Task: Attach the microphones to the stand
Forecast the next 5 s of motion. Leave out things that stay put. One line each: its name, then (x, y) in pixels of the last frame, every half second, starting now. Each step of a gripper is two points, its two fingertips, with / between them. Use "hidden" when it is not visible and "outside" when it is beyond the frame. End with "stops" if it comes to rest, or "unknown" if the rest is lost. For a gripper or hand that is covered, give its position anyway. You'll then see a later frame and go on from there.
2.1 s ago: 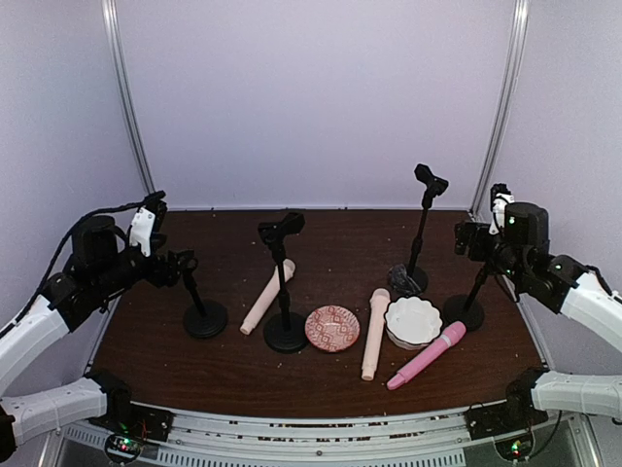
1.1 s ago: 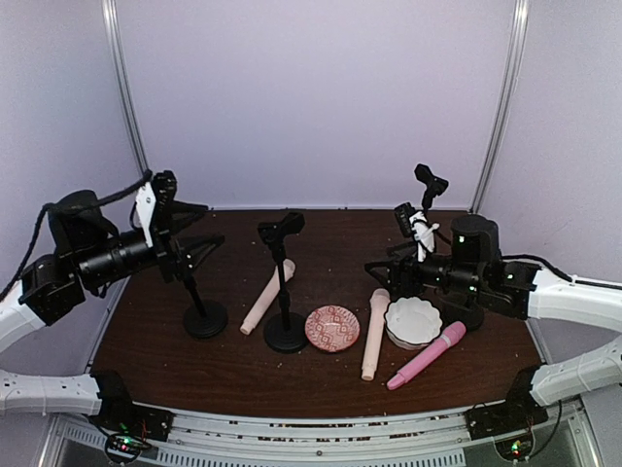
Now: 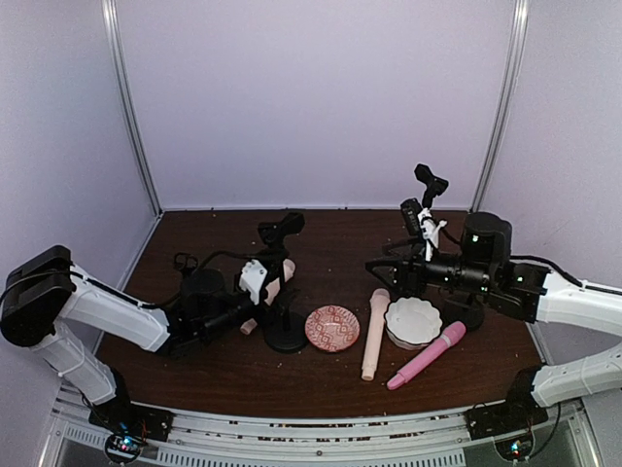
black microphone stand: (283, 285) (282, 285) (282, 284) (293, 255) (298, 259) (299, 258) (300, 257) (302, 256) (303, 240) (304, 231) (307, 224)
left gripper: (282, 272)/(298, 291) (281, 277)/(295, 290) (281, 289)/(291, 294) (292, 265)/(297, 272) (299, 267)/(305, 273) (299, 265)/(307, 271) (298, 263)/(307, 272) (294, 262)/(304, 283) (305, 279)/(312, 285) (305, 271)/(311, 276) (306, 266)/(312, 271)
right gripper: (365, 265)/(382, 248) (363, 268)/(380, 252) (356, 268)/(373, 254) (315, 246)/(328, 231) (297, 241)/(305, 229) (289, 240)/(293, 232) (289, 238)/(293, 233) (290, 235)/(294, 231) (296, 216)/(300, 211) (301, 233)/(313, 223) (305, 249)/(322, 236)

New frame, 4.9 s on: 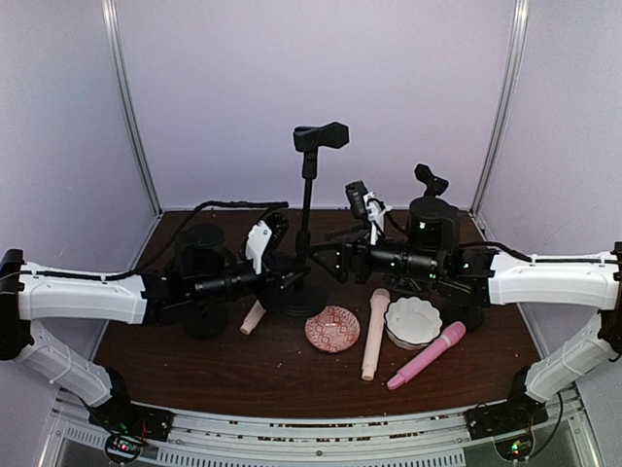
black microphone stand: (306, 224) (310, 225) (310, 233) (316, 221) (318, 219) (322, 224) (314, 218) (308, 211) (308, 211) (309, 214) (311, 217)
left gripper: (305, 266)/(311, 270) (309, 267)/(315, 271) (312, 263)/(319, 269) (316, 264)/(323, 269) (316, 264)/(321, 269) (316, 268)/(321, 273) (311, 262)/(316, 266) (307, 257)/(312, 260) (305, 255)/(310, 259) (307, 254)/(312, 258) (312, 249)/(318, 254)
right gripper: (306, 251)/(326, 236) (298, 238)/(305, 233) (299, 245)/(305, 239) (306, 234)/(311, 230) (310, 226)/(316, 220) (321, 216)/(326, 208) (319, 212)/(333, 203) (302, 213)/(309, 208) (296, 223)/(302, 218) (295, 231)/(301, 225) (296, 237)/(302, 231)

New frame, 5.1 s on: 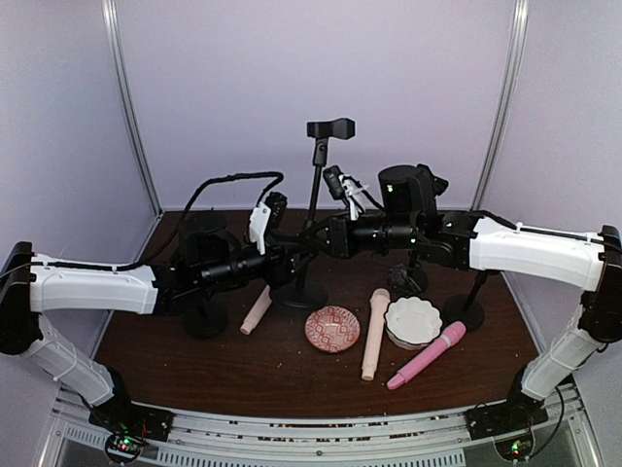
black microphone stand: (311, 218) (313, 214) (313, 211) (308, 212) (307, 214) (311, 222) (310, 223) (307, 220) (303, 222) (305, 231) (305, 230)
left gripper: (313, 248)/(319, 253) (316, 250)/(321, 255) (319, 251)/(324, 256) (314, 252)/(320, 257) (313, 253)/(318, 258) (315, 261)/(321, 266) (316, 262)/(322, 266) (313, 257)/(319, 261) (310, 260)/(315, 264) (313, 271)/(318, 276) (312, 269)/(317, 274)
right gripper: (296, 237)/(302, 232) (301, 235)/(307, 226) (301, 238)/(308, 222) (293, 231)/(301, 223) (296, 227)/(301, 222) (311, 236)/(315, 226) (313, 238)/(321, 224) (298, 233)/(303, 225) (295, 232)/(300, 227) (304, 244)/(308, 235) (313, 246)/(321, 233)

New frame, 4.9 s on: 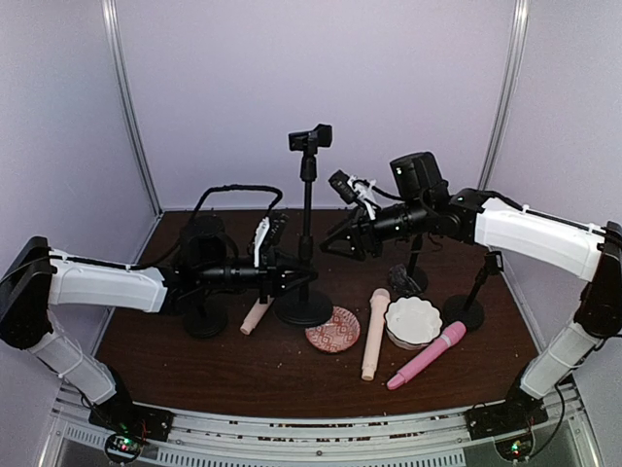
left gripper: (314, 271)/(319, 276) (306, 262)/(312, 267) (301, 260)/(307, 265) (303, 261)/(309, 266) (308, 273)/(313, 278) (307, 263)/(313, 268) (304, 264)/(310, 268) (305, 265)/(311, 269) (302, 256)/(309, 269) (303, 259)/(309, 264) (317, 273)/(321, 279)
right gripper: (320, 247)/(328, 233) (295, 244)/(300, 235) (286, 230)/(292, 226) (287, 231)/(292, 227) (298, 246)/(301, 238) (317, 254)/(326, 244) (297, 237)/(303, 230) (290, 238)/(295, 233) (292, 243)/(297, 238) (294, 234)/(299, 229) (310, 247)/(314, 239)

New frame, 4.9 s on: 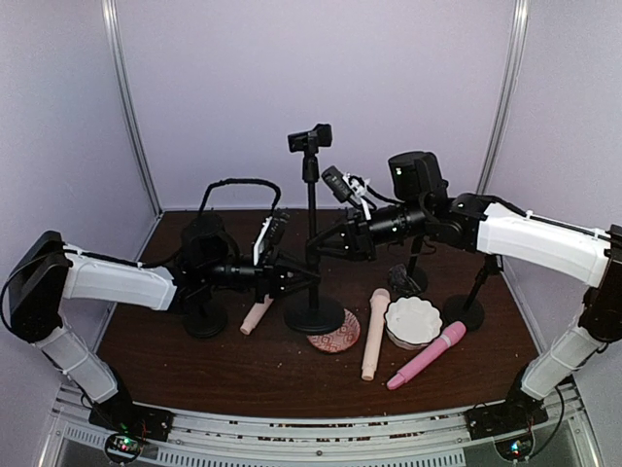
black microphone stand: (313, 235) (314, 233) (309, 253) (312, 253) (314, 250) (315, 246) (316, 246) (317, 248) (314, 247) (314, 252) (317, 255)
left gripper: (317, 273)/(321, 279) (316, 270)/(320, 275) (311, 264)/(317, 269) (315, 264)/(320, 269) (319, 263)/(324, 268) (319, 258)/(324, 263) (319, 257)/(324, 263) (320, 260)/(325, 266) (317, 259)/(322, 264) (317, 264)/(321, 269) (320, 266)/(324, 272)
right gripper: (307, 248)/(310, 240) (333, 240)/(339, 233) (339, 218)/(351, 205) (329, 226)/(343, 210) (307, 249)/(324, 228) (313, 270)/(327, 245) (318, 268)/(335, 242) (307, 255)/(328, 230) (310, 270)/(325, 242) (319, 265)/(336, 239) (312, 263)/(329, 239)

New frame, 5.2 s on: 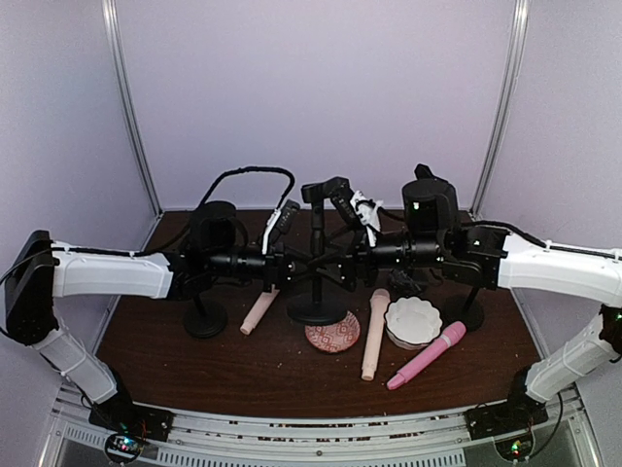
black microphone stand: (318, 255) (320, 252) (323, 258) (322, 258) (318, 249) (315, 248) (316, 256) (317, 256) (309, 242) (308, 241) (314, 246)
left gripper: (322, 267)/(326, 272) (323, 264)/(327, 270) (325, 269)/(328, 275) (324, 270)/(328, 276) (322, 261)/(327, 267) (318, 260)/(323, 266) (317, 268)/(321, 275) (319, 268)/(323, 274) (312, 255)/(317, 260) (311, 253)/(316, 258) (317, 258)/(322, 263)
right gripper: (308, 265)/(324, 240) (345, 273)/(357, 249) (326, 258)/(335, 241) (317, 246)/(322, 239) (314, 238)/(320, 233) (313, 243)/(320, 234) (311, 256)/(321, 239) (312, 250)/(319, 241) (318, 240)/(335, 229) (322, 241)/(343, 228) (319, 246)/(336, 235)

